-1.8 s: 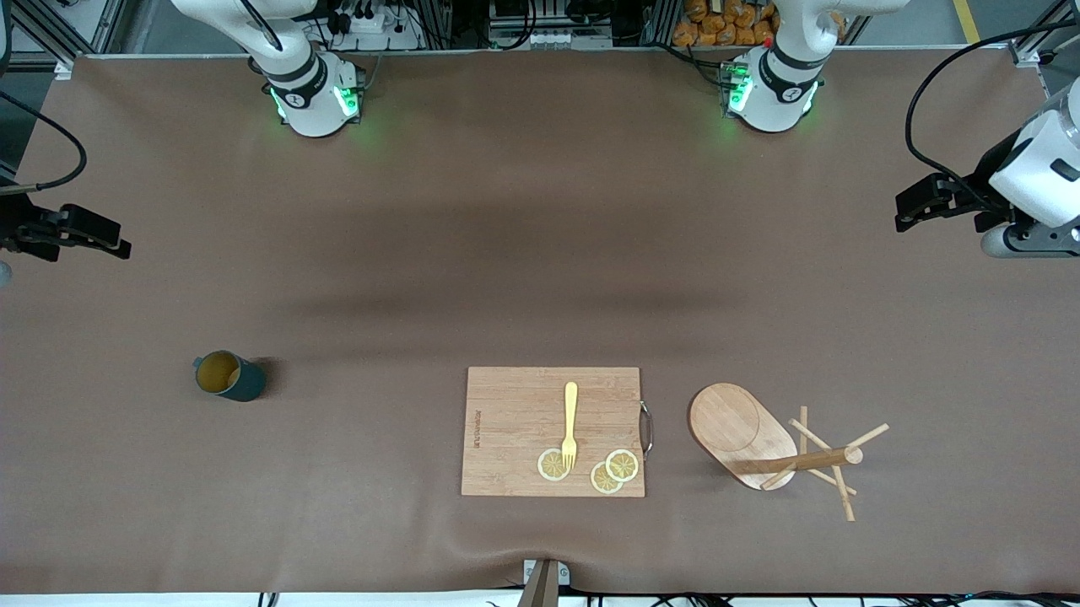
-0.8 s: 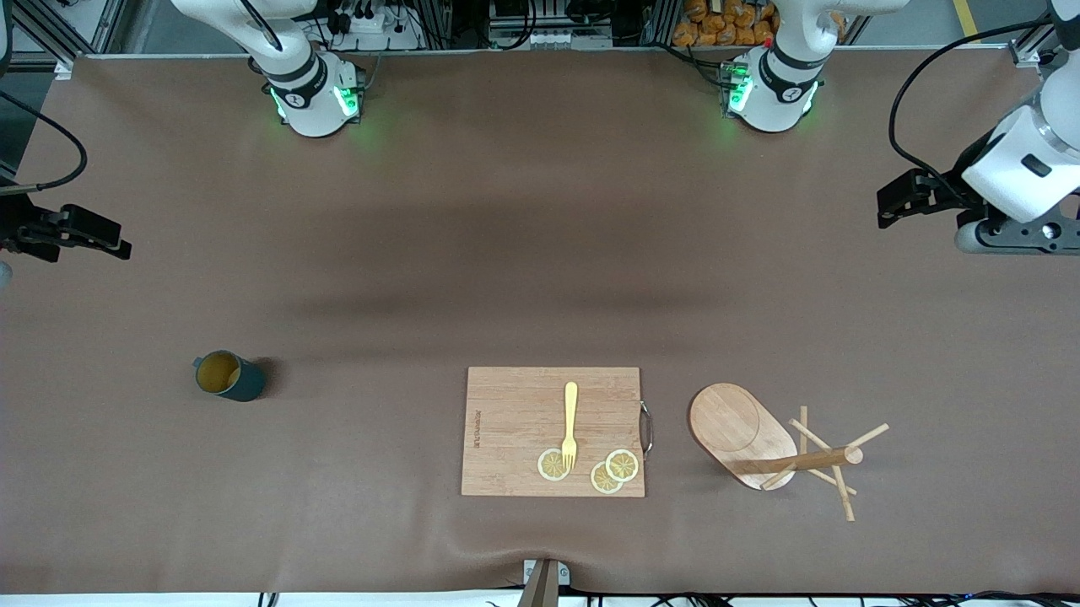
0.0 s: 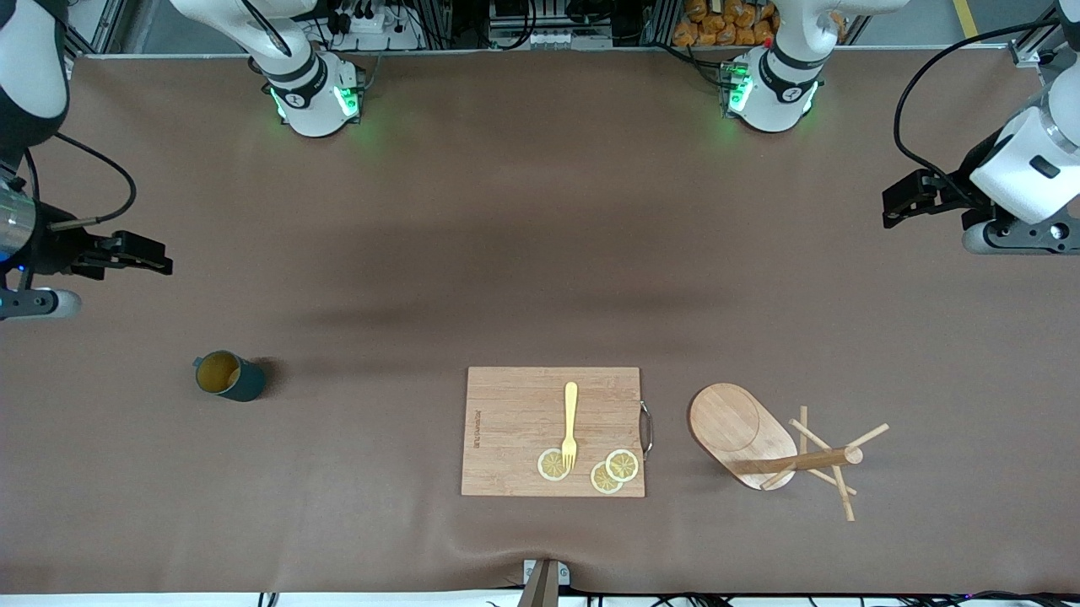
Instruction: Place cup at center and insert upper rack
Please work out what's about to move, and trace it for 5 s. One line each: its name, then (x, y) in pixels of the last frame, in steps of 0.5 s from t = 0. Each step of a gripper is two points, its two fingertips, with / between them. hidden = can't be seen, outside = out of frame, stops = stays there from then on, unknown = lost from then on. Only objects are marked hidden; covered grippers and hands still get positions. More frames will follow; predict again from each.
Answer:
dark teal mug: (229, 376) (229, 376) (229, 376) (229, 376) (229, 376) (229, 376) (232, 377) (253, 385) (310, 371) (418, 316) (485, 277)
robot's right gripper: (105, 272)/(168, 267) (137, 301)/(195, 296) (169, 336)/(222, 331) (204, 354)/(252, 350) (216, 368)/(263, 365) (230, 372)/(263, 367) (245, 372)/(248, 371) (255, 384)/(257, 383) (320, 361)/(322, 361) (430, 308)/(432, 308) (520, 238)/(523, 237)

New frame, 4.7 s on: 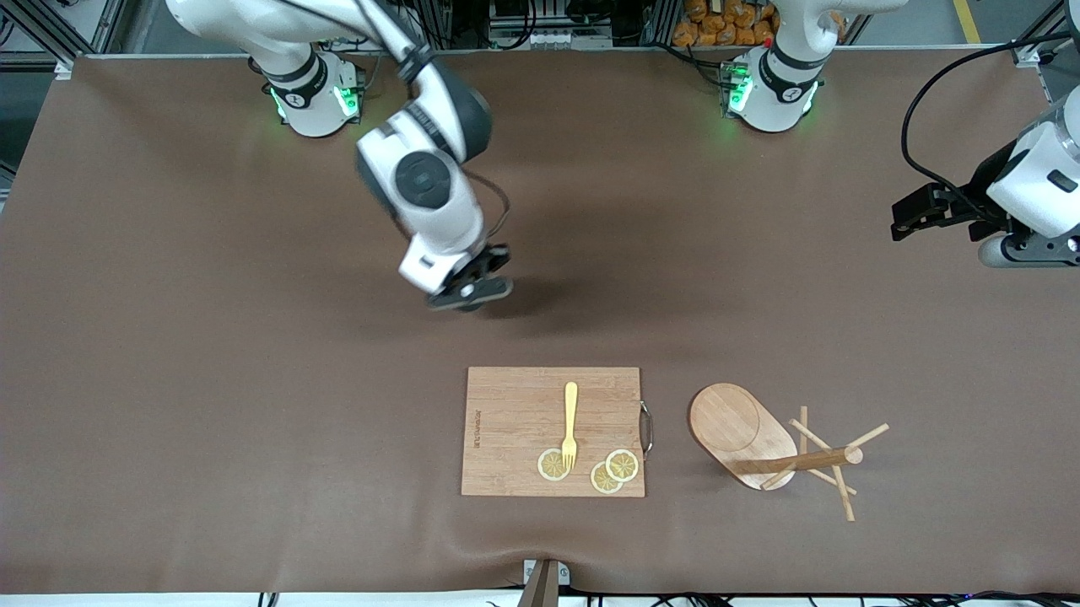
dark teal mug: (472, 285) (496, 271) (520, 257) (540, 245) (539, 249) stops
robot's left gripper: (896, 235)/(968, 235) (893, 235)/(965, 234) (891, 240)/(961, 233) (891, 240)/(961, 233) (892, 240)/(962, 233) (889, 241)/(958, 232) (878, 240)/(947, 230) (870, 239)/(938, 230) (858, 239)/(924, 226) (803, 232)/(865, 212) (714, 231)/(771, 202)
robot's right gripper: (476, 277)/(479, 277) (540, 214)/(543, 214) (558, 214)/(560, 213) (558, 233)/(560, 232) (558, 237)/(560, 237) (557, 242)/(559, 241) (553, 245)/(563, 243) (541, 256)/(585, 248) (453, 255)/(509, 255) (300, 250)/(362, 245) (139, 274)/(202, 269)

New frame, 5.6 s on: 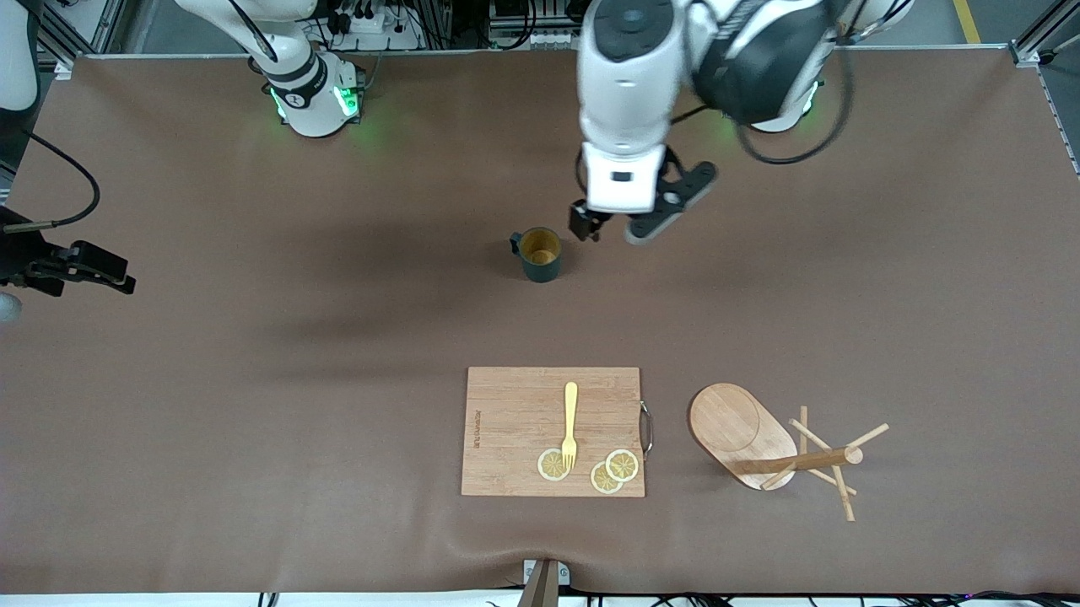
robot's left gripper: (593, 235)/(638, 197) (536, 237)/(572, 198) (503, 233)/(535, 200) (490, 231)/(523, 202) (482, 236)/(515, 210) (489, 245)/(520, 219) (497, 251)/(525, 226) (511, 254)/(525, 242) (515, 252)/(521, 246) (503, 247)/(509, 241) (497, 253)/(504, 247)

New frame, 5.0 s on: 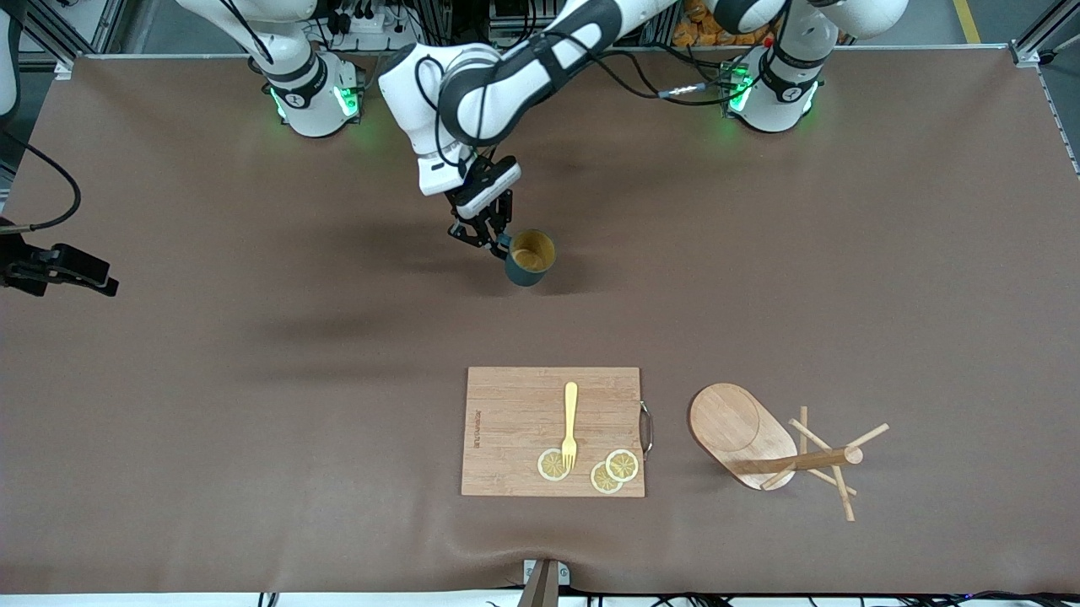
dark teal mug: (528, 258) (549, 272) (585, 295) (637, 323) (696, 363) (738, 397) (769, 405) (775, 408) (782, 410) (785, 413) (789, 416)
robot's left gripper: (497, 252)/(504, 246) (511, 263)/(519, 256) (550, 274)/(559, 266) (619, 309)/(627, 300) (703, 353)/(705, 342) (767, 400)/(765, 389) (797, 398)/(794, 388) (800, 403)/(797, 394) (812, 405)/(808, 396) stops

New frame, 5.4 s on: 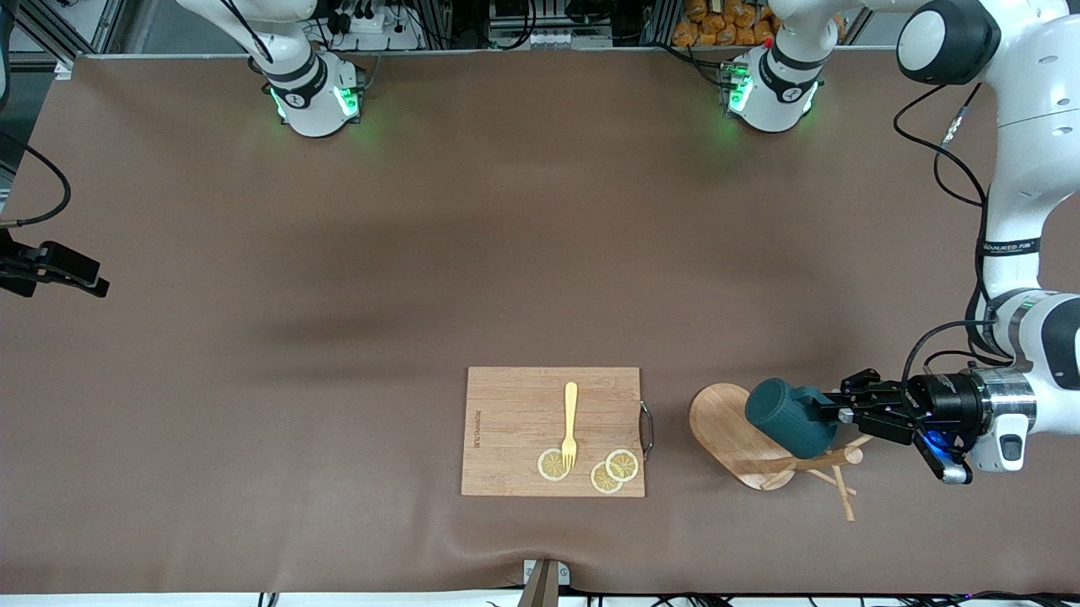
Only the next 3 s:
robot's left gripper: (820, 412)/(815, 403) (830, 417)/(823, 405) (850, 432)/(824, 392) (845, 419)/(829, 383) (862, 373)/(876, 350) (863, 307)/(916, 297) (885, 229)/(956, 220)
robot's right gripper: (35, 291)/(103, 291) (35, 291)/(103, 291) (35, 291)/(103, 291) (35, 291)/(103, 291) (35, 291)/(102, 291) (50, 290)/(115, 288) (62, 284)/(127, 280)

